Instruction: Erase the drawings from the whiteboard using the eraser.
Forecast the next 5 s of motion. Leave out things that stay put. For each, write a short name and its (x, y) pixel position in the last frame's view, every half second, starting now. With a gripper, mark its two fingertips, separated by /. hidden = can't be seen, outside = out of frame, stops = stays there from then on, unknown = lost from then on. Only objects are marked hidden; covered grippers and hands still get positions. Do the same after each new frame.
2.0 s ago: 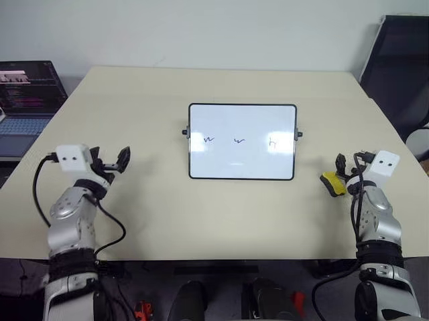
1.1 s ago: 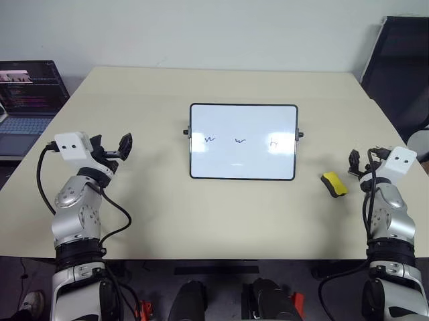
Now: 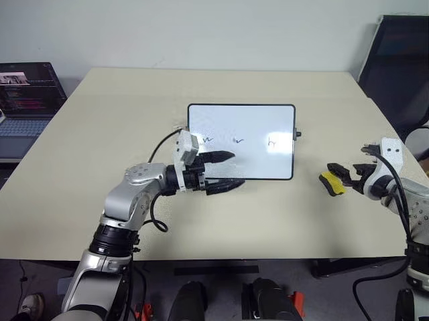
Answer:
yellow and black eraser: (332, 183) (332, 183) (332, 183) (332, 183) (326, 172) (312, 144) (298, 116) (281, 124) (276, 133) (280, 142) (276, 160)
left gripper: (235, 155)/(245, 181) (240, 169)/(246, 197) (237, 168)/(243, 196) (236, 165)/(242, 193) (234, 161)/(243, 187) (232, 155)/(246, 177) (229, 148)/(249, 167) (223, 145)/(244, 163) (222, 142)/(242, 161) (221, 142)/(242, 160) (219, 138)/(241, 156)
right gripper: (327, 165)/(339, 170) (319, 177)/(331, 183) (316, 175)/(330, 179) (323, 178)/(333, 177) (319, 167)/(329, 165) (302, 140)/(316, 135) (286, 112)/(302, 106) (270, 121)/(286, 115) (266, 131)/(281, 125) (270, 141)/(285, 136) (267, 160)/(282, 154)

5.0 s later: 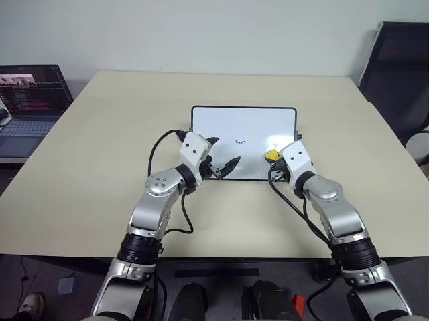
yellow and black eraser: (276, 160) (282, 141) (280, 145) (279, 156) (286, 161) (298, 158) (286, 151) (257, 129) (243, 133) (243, 141) (245, 162)
left gripper: (219, 138)/(241, 156) (221, 138)/(242, 157) (219, 137)/(240, 156) (217, 137)/(239, 156) (212, 143)/(234, 161) (198, 156)/(222, 172) (192, 157)/(217, 172) (199, 146)/(223, 162) (199, 144)/(222, 160) stops
right gripper: (267, 160)/(282, 154) (271, 140)/(286, 134) (270, 144)/(285, 138) (269, 155)/(284, 150) (276, 159)/(291, 153) (288, 156)/(301, 149) (278, 150)/(289, 142) (247, 128)/(260, 120) (235, 134)/(247, 126) (235, 142)/(247, 135) (237, 164)/(249, 156)

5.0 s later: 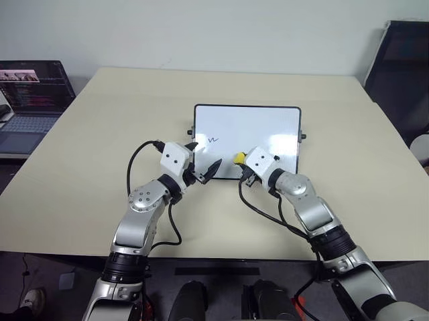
yellow and black eraser: (245, 162) (281, 154) (286, 164) (253, 132) (230, 125) (219, 133) (221, 141) (238, 137) (265, 149) (278, 163) (313, 163)
left gripper: (198, 142)/(222, 159) (197, 151)/(221, 167) (196, 152)/(220, 168) (181, 145)/(206, 158) (175, 145)/(201, 157) (174, 146)/(200, 158) (174, 146)/(200, 158) (175, 146)/(201, 158) (177, 147)/(202, 160) (190, 149)/(213, 164) (237, 157)/(249, 182)
right gripper: (237, 164)/(249, 156) (271, 154)/(282, 146) (276, 163)/(286, 155) (244, 133)/(254, 124) (222, 127)/(232, 118) (211, 135)/(222, 126) (213, 144)/(224, 135) (230, 139)/(242, 130) (256, 150)/(268, 142) (270, 164)/(281, 156) (304, 163)/(316, 156)

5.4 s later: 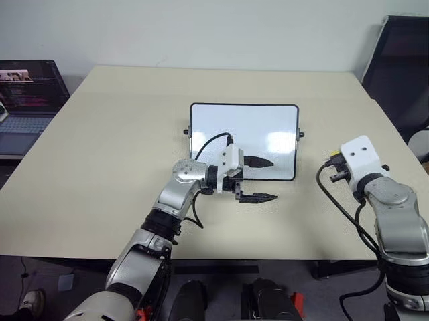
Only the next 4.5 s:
yellow and black eraser: (340, 162) (347, 184) (340, 181) (330, 182) stops
left gripper: (274, 164)/(278, 197) (271, 166)/(276, 197) (269, 164)/(275, 194) (268, 165)/(275, 195) (268, 165)/(275, 195) (268, 165)/(275, 195) (268, 165)/(274, 194) (267, 165)/(273, 195) (219, 141)/(232, 166) (133, 138)/(162, 148)
right gripper: (332, 162)/(345, 156) (337, 179)/(349, 177) (332, 176)/(344, 174) (323, 177)/(334, 175) (323, 179)/(334, 177) (321, 176)/(331, 177) (320, 174)/(329, 177) (319, 171)/(327, 177) (332, 151)/(347, 158) (341, 152)/(369, 155)

